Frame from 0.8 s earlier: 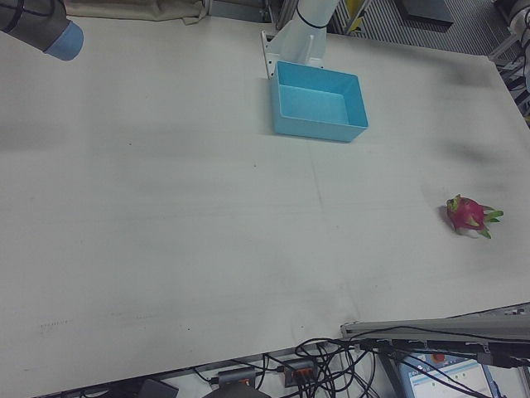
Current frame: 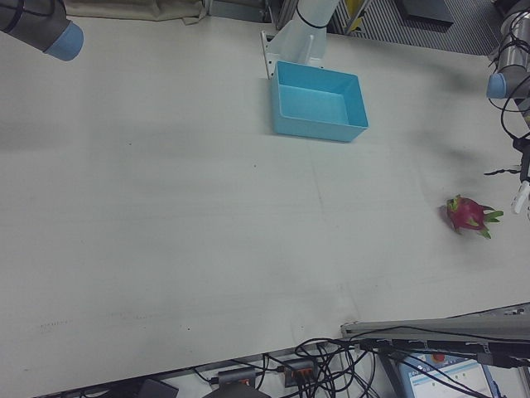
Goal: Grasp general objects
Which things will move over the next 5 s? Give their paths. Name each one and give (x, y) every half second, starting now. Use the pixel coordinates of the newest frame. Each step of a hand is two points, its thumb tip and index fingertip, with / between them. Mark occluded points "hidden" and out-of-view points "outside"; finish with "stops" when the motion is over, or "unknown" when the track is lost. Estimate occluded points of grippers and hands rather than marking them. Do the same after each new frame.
pink dragon fruit: (470, 216) (470, 216) (470, 216) (470, 216) (470, 216) (470, 216) (469, 216) (467, 210) (450, 188) (428, 160) (400, 124)
white five-fingered robot hand: (485, 174)/(515, 211) (479, 182)/(501, 216) (471, 188)/(488, 221) (463, 192)/(479, 225) (458, 195)/(471, 228) (459, 196)/(466, 229) (459, 196)/(462, 230) (458, 191)/(459, 226) (447, 171)/(441, 203) (433, 148)/(415, 173) (411, 116)/(384, 134)

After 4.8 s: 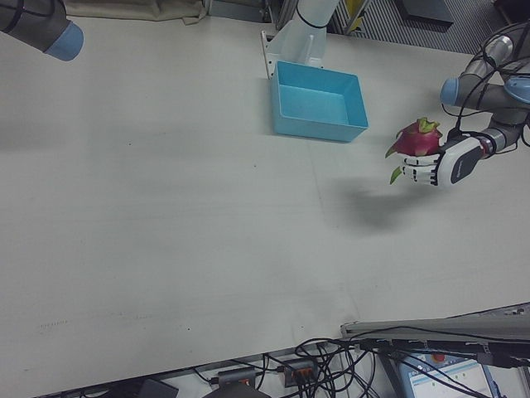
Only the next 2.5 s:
pink dragon fruit: (416, 145) (383, 102) (351, 58) (334, 51) (328, 70) (322, 90)
white five-fingered robot hand: (425, 135)/(402, 158) (397, 95)/(365, 108) (369, 55)/(329, 59) (360, 39)/(317, 42) (365, 42)/(323, 48) (371, 44)/(330, 55)

